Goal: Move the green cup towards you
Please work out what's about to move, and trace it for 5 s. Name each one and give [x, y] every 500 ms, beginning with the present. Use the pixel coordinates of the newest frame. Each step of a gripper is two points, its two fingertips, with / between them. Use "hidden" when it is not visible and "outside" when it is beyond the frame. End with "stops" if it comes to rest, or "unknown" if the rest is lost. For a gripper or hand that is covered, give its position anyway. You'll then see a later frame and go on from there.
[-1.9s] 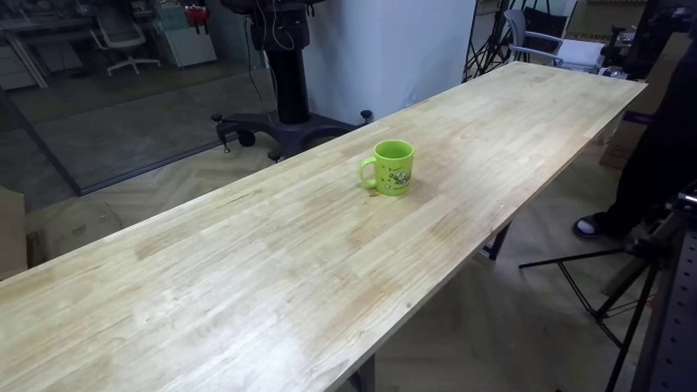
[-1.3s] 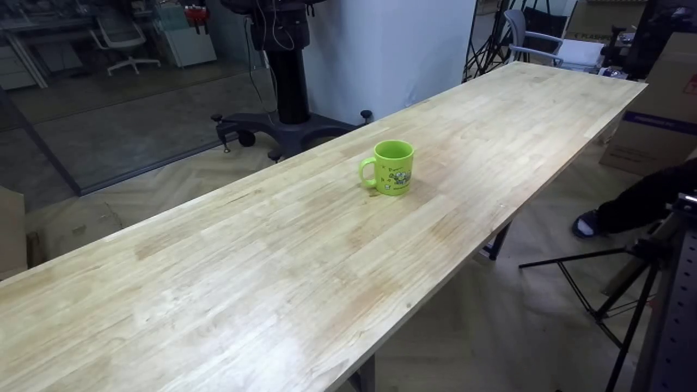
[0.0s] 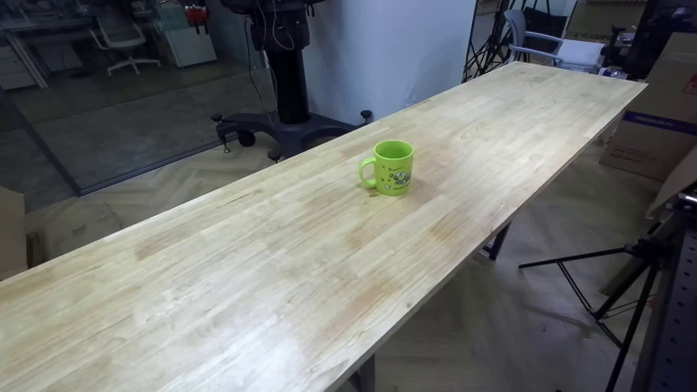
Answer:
gripper: outside outside outside outside outside outside [482, 23]/[449, 19] [468, 58]/[442, 53] [480, 71]/[450, 72] [483, 82]/[452, 86] [466, 87]/[440, 97]

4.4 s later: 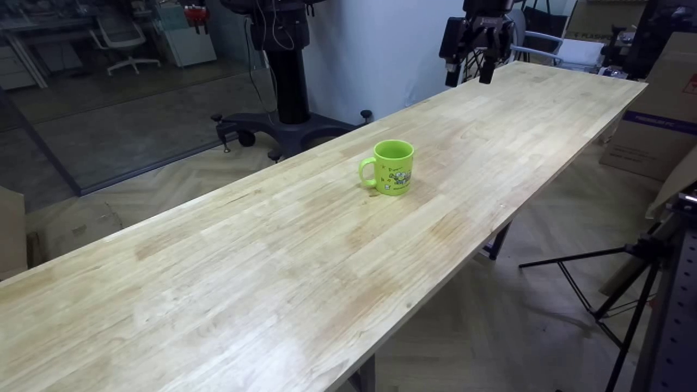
green mug: [391, 168] [391, 168] [391, 168] [391, 168] [391, 168] [391, 168] [391, 168] [391, 168] [389, 170] [372, 176] [356, 194]
gripper: [483, 82]/[452, 86] [472, 86]/[445, 95] [432, 92]/[409, 105] [420, 99]/[397, 113] [406, 117]/[384, 133] [399, 135]/[377, 153] [398, 155]/[373, 173] [393, 161]/[376, 174] [383, 168]/[380, 171] [372, 173]/[371, 176] [348, 195]/[346, 198]

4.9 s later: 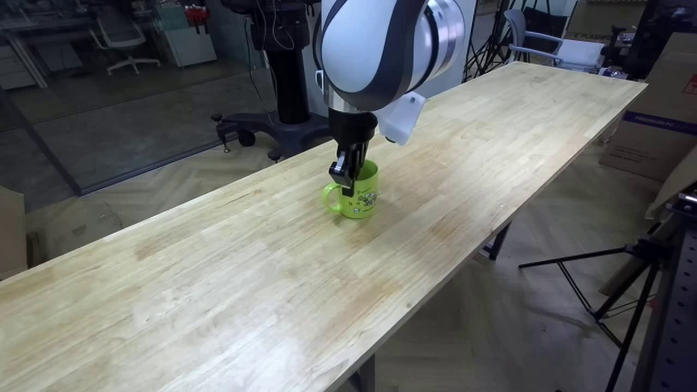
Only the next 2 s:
green mug: [355, 189] [360, 224] [366, 242] [371, 245] [374, 248]
gripper: [350, 191]/[348, 194] [347, 225]/[344, 228] [368, 239]/[357, 245] [377, 237]/[360, 245] [385, 229]/[352, 248]

